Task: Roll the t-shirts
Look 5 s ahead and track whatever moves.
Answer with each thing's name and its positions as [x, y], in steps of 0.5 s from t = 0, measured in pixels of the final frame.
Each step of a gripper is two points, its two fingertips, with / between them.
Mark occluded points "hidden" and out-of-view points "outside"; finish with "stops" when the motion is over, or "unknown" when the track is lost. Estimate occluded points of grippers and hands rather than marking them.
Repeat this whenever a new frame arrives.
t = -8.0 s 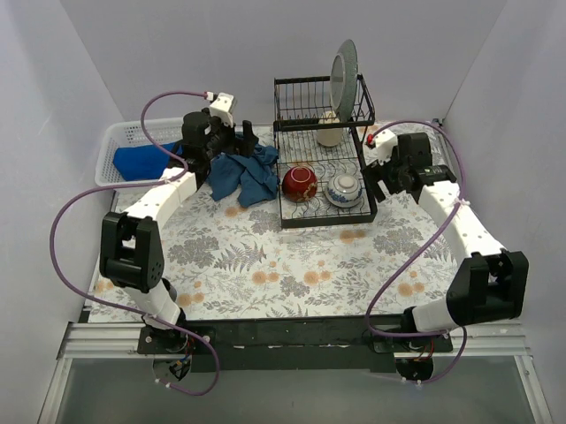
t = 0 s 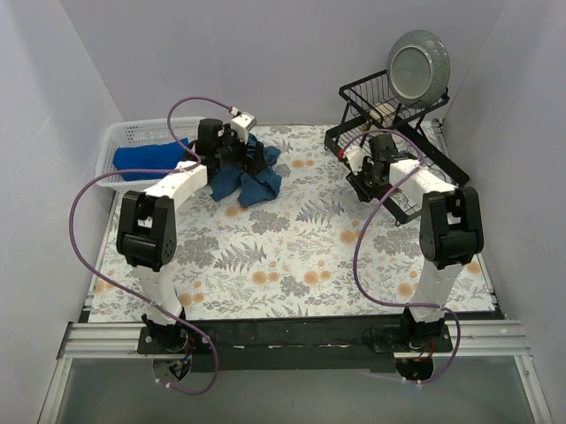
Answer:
teal t-shirt: [247, 173] [255, 173] [270, 162] [286, 177] [283, 228] [282, 237] [281, 237] [281, 212] [277, 195] [276, 223] [280, 241]
robot's left gripper: [247, 152]/[269, 165] [259, 158]/[272, 165] [275, 143]/[277, 144] [252, 153]/[254, 155] [223, 191]/[241, 208] [226, 223]/[240, 239] [235, 238]/[236, 240] [226, 183]/[227, 184] [195, 148]/[197, 150] [217, 148]/[227, 156] [212, 147]/[236, 158]
robot's right gripper: [360, 200]/[366, 194] [343, 192]/[349, 183] [336, 186]/[342, 178] [345, 171]/[353, 161] [345, 205]/[351, 194] [348, 239]/[353, 226] [349, 246]/[349, 244] [352, 182]/[352, 182] [391, 157]/[391, 157] [362, 171]/[362, 171] [354, 205]/[362, 193]

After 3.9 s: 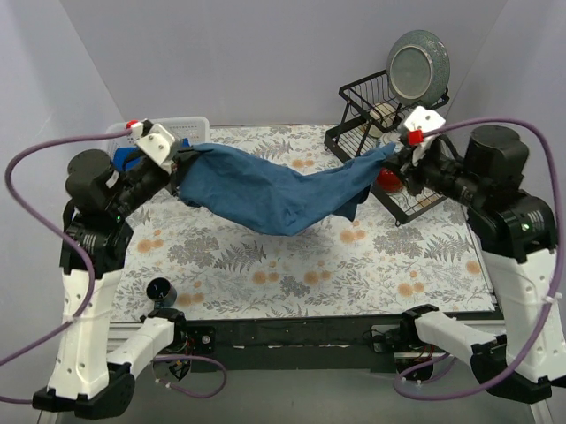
teal t-shirt: [277, 191] [275, 221] [279, 238] [280, 242] [280, 242] [280, 242] [280, 242] [280, 242] [280, 242] [279, 240] [285, 237]
robot's left gripper: [199, 148]/[201, 149] [212, 144]/[216, 148] [214, 151]/[237, 161] [211, 170]/[234, 182] [207, 175]/[230, 187] [204, 179]/[228, 190] [203, 183]/[227, 193] [203, 185]/[226, 195] [203, 187]/[227, 197] [205, 192]/[227, 204] [205, 217]/[221, 232]
robot's right gripper: [383, 158]/[383, 158] [372, 164]/[372, 164] [353, 195]/[362, 184] [358, 261]/[364, 253] [349, 266]/[355, 257] [349, 266]/[355, 258] [351, 268]/[355, 259] [352, 265]/[355, 257] [351, 262]/[351, 262] [344, 220]/[344, 220] [354, 178]/[354, 178]

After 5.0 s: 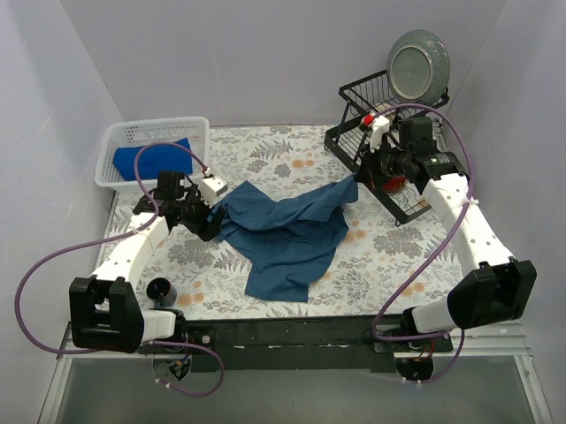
teal t-shirt: [286, 237] [286, 235] [291, 216] [296, 220] [294, 234] [291, 237] [291, 237] [291, 237] [297, 227] [313, 184] [294, 180]
robot's left gripper: [205, 218]/[220, 232] [212, 223]/[218, 228] [196, 177]/[197, 179] [182, 176]/[185, 178] [198, 222]/[210, 237] [224, 256]/[226, 270] [222, 265]/[222, 275] [210, 261]/[210, 266] [205, 214]/[206, 216] [167, 121]/[169, 122] [106, 103]/[110, 104]
robot's right gripper: [355, 177]/[355, 177] [355, 173]/[355, 173] [393, 134]/[393, 134] [412, 138]/[412, 138] [393, 176]/[393, 176] [386, 176]/[386, 176] [385, 181]/[385, 181] [385, 181]/[385, 181] [394, 151]/[394, 151] [427, 65]/[427, 65] [465, 53]/[465, 53]

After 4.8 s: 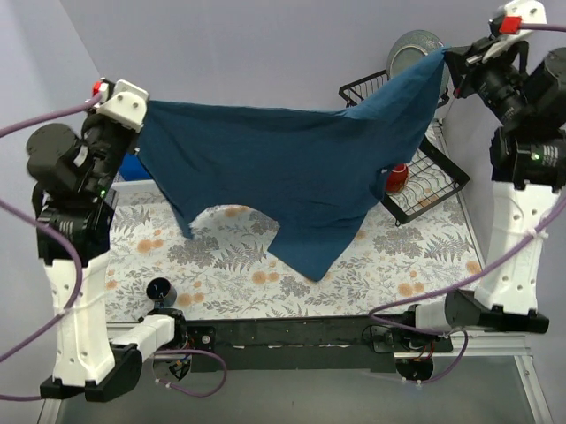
teal t-shirt: [296, 164] [288, 212] [294, 253] [294, 278] [283, 273] [275, 259] [275, 257] [273, 247] [272, 241] [272, 246] [273, 254]
robot's left gripper: [130, 98]/[133, 99] [54, 139]/[60, 140] [57, 125]/[62, 126] [186, 188]/[187, 189] [171, 181]/[172, 182] [160, 179]/[161, 180] [160, 178]/[162, 179] [157, 181]/[158, 182] [158, 177]/[159, 178] [162, 191]/[163, 192] [157, 209]/[158, 211]
robot's right gripper: [448, 47]/[448, 47] [512, 98]/[512, 98] [541, 64]/[541, 64] [360, 153]/[360, 153] [345, 135]/[345, 135] [336, 130]/[336, 130] [335, 142]/[335, 142] [319, 108]/[319, 108] [323, 122]/[323, 122] [341, 144]/[341, 144] [356, 166]/[356, 166]

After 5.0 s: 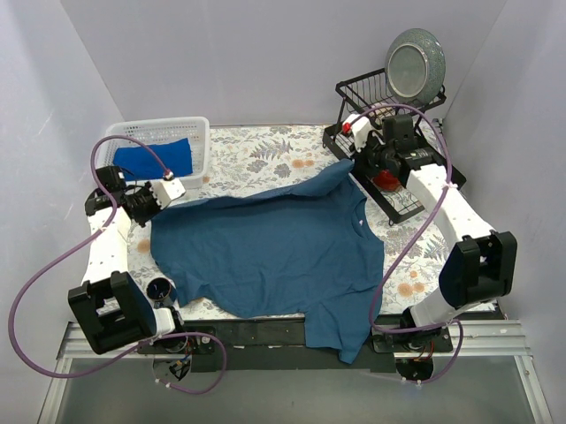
teal t-shirt: [272, 254] [276, 259] [277, 261] [278, 263] [278, 263] [278, 263] [278, 263] [277, 263] [271, 263] [264, 262] [261, 260]
robot's left gripper: [157, 208]/[158, 210] [160, 224]/[160, 226] [160, 236]/[160, 238] [158, 237]/[158, 239] [142, 217]/[150, 230] [143, 205]/[158, 205] [149, 220]/[164, 221] [158, 227]/[159, 227] [143, 233]/[145, 233] [138, 236]/[139, 237] [132, 232]/[133, 233]
robot's right gripper: [356, 165]/[356, 165] [363, 195]/[363, 195] [364, 217]/[364, 217] [367, 231]/[367, 231] [363, 227]/[366, 217] [343, 188]/[348, 181] [340, 183]/[345, 175] [338, 183]/[344, 174] [339, 189]/[345, 180] [335, 183]/[341, 174] [330, 187]/[336, 179]

